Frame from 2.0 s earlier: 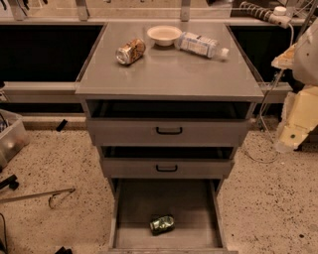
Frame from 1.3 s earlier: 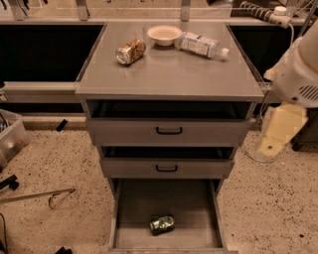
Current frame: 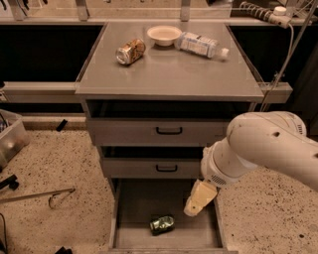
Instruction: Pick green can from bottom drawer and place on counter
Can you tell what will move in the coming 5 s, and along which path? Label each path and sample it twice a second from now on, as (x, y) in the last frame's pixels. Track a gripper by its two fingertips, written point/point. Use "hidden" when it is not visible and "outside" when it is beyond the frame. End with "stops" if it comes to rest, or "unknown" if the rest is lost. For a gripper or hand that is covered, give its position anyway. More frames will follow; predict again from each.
robot gripper with cream fingers: (189, 214)/(205, 150) (185, 216)/(201, 156) (177, 218)/(195, 165) (169, 221)/(188, 171) (167, 221)/(185, 174) (162, 224)/(178, 180) (155, 231)/(169, 189) (155, 233)/(168, 191) (155, 235)/(167, 194) (154, 237)/(165, 199) (151, 241)/(161, 204)

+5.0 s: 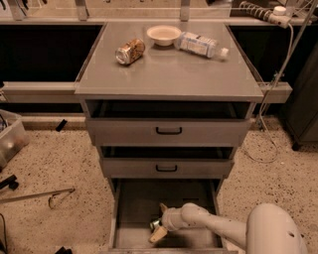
green can: (162, 225) (161, 225) (160, 227) (161, 224) (162, 220) (164, 218) (167, 218) (165, 211) (158, 207) (149, 194) (146, 181)
robot gripper with cream fingers: (151, 241)/(161, 204) (150, 240)/(159, 207) (150, 235)/(155, 213) (150, 232)/(153, 215) (150, 227)/(155, 211) (152, 224)/(157, 208) (156, 223)/(161, 207) (153, 216)/(159, 199) (144, 213)/(152, 194) (133, 203)/(142, 180) (127, 191)/(136, 167)

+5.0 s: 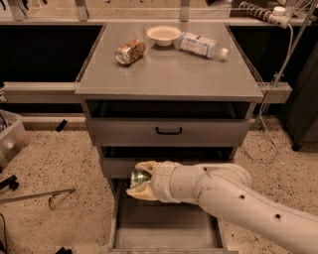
green can: (146, 181) (150, 170) (162, 136) (173, 99) (180, 87) (180, 74) (185, 61) (180, 54) (176, 51) (178, 55) (179, 60)
robot gripper with cream fingers: (127, 191)/(136, 167) (131, 180)/(139, 155) (143, 145)/(151, 120) (153, 109)/(163, 83) (158, 97)/(170, 70) (161, 84)/(169, 58) (168, 70)/(172, 47) (163, 63)/(167, 41) (158, 57)/(163, 36) (158, 61)/(164, 41) (160, 65)/(167, 47)

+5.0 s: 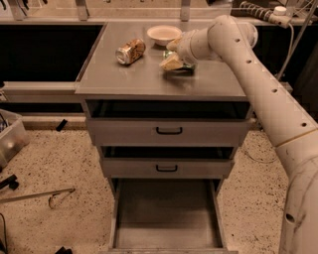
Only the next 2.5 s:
robot gripper with cream fingers: (160, 65)/(167, 47) (161, 64)/(167, 45) (161, 63)/(168, 44) (161, 76)/(177, 31) (160, 80)/(180, 27) (170, 73)/(196, 15)

